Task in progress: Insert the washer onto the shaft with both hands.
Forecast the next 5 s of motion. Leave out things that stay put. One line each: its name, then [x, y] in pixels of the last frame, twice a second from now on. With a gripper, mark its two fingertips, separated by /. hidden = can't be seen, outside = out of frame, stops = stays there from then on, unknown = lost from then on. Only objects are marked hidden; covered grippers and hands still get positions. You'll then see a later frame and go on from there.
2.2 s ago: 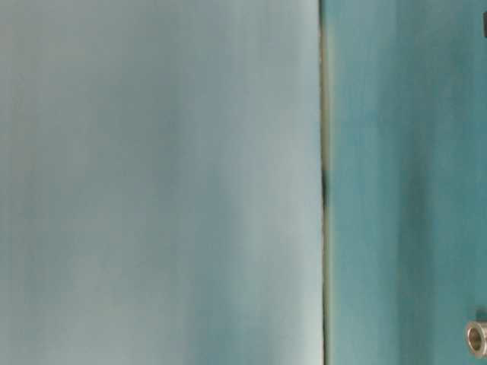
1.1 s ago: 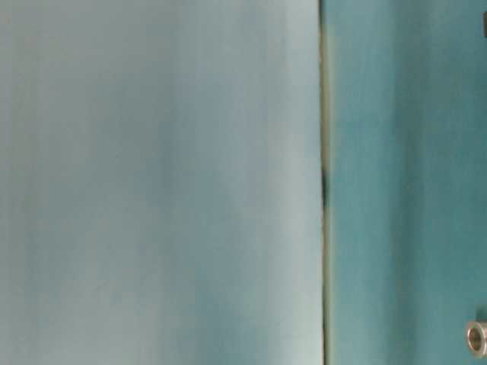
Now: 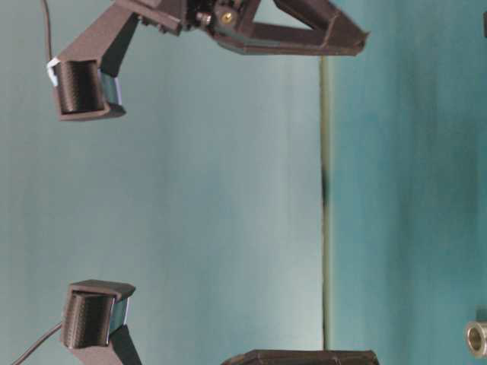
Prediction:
steel shaft with threaded end: [485, 25] [485, 25] [485, 25] [485, 25] [485, 25] [485, 25] [485, 25] [485, 25] [485, 25] [485, 30] [485, 45]
left gripper: [374, 357]/[380, 363] [380, 362]/[411, 363] [393, 336]/[433, 362] [427, 328]/[472, 354] [451, 328]/[485, 356] [461, 328]/[485, 356] [464, 328]/[485, 354] [464, 328]/[485, 354] [465, 328]/[485, 354] [475, 333]/[485, 350] [478, 336]/[485, 350]
right gripper: [361, 46]/[367, 39] [390, 32]/[434, 0] [403, 45]/[452, 12] [426, 55]/[477, 25] [452, 51]/[485, 22] [466, 48]/[485, 16] [474, 46]/[485, 13] [480, 39]/[485, 6] [484, 36]/[485, 3] [485, 34]/[485, 16] [485, 33]/[485, 27]

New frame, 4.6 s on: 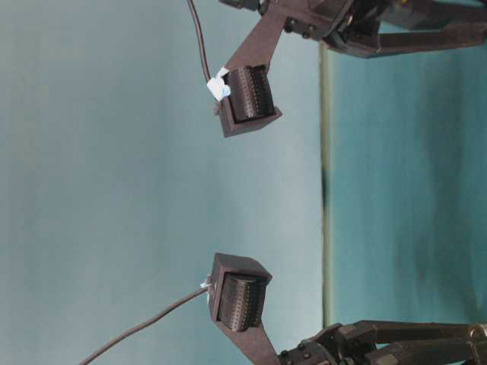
silver metal washer: [481, 341] [481, 344] [460, 338] [438, 331] [397, 292] [350, 262] [322, 248] [328, 233] [335, 216] [345, 195] [360, 177]
steel shaft with threaded end: [485, 32] [485, 49] [478, 53] [469, 58] [438, 72] [408, 68] [404, 79] [405, 85] [409, 89] [418, 92] [413, 101]
left gripper: [477, 335]/[485, 348] [478, 337]/[485, 350] [456, 331]/[470, 344] [434, 325]/[453, 337] [395, 287]/[412, 298] [348, 259]/[362, 264] [322, 247]/[332, 245] [328, 233]/[338, 230] [333, 217]/[344, 213] [343, 195]/[354, 190] [358, 177]/[369, 172]
right gripper: [485, 33]/[485, 19] [485, 33]/[485, 29] [480, 34]/[485, 30] [473, 35]/[485, 32] [449, 48]/[462, 48] [422, 47]/[435, 47] [420, 60]/[433, 61] [422, 65]/[435, 67] [426, 69]/[440, 72] [435, 72]/[449, 75] [430, 82]/[444, 86]

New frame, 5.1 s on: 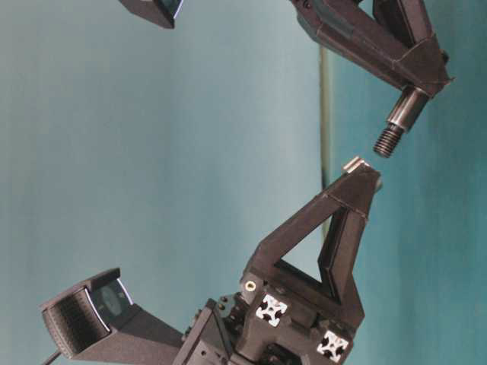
silver metal washer: [362, 175] [369, 168] [375, 160] [379, 149] [385, 143] [400, 132] [403, 128] [413, 123] [421, 120] stops
steel shaft with threaded end: [411, 103] [410, 106] [406, 110] [401, 117] [404, 123] [399, 132] [401, 131] [411, 125] [418, 123] stops
left gripper: [361, 176]/[371, 170] [368, 169]/[379, 162] [373, 161]/[385, 154] [378, 150]/[390, 142] [384, 144]/[396, 136] [398, 133]/[410, 123] [401, 129]/[413, 121] [395, 133]/[421, 121] [383, 172]/[416, 166] [369, 214]/[401, 217] [354, 251]/[384, 264]
right gripper: [428, 84]/[441, 88] [427, 86]/[440, 91] [423, 90]/[437, 95] [419, 98]/[432, 103] [422, 104]/[435, 111] [418, 112]/[432, 118] [420, 111]/[434, 117] [429, 106]/[443, 112] [436, 101]/[450, 106] stops

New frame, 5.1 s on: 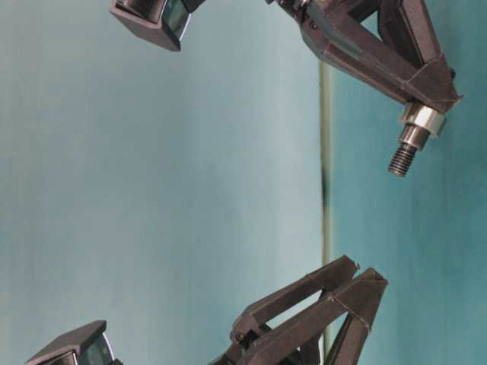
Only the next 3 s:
left gripper: [351, 261]/[380, 275] [351, 261]/[380, 275] [354, 264]/[384, 279] [357, 266]/[387, 281] stops

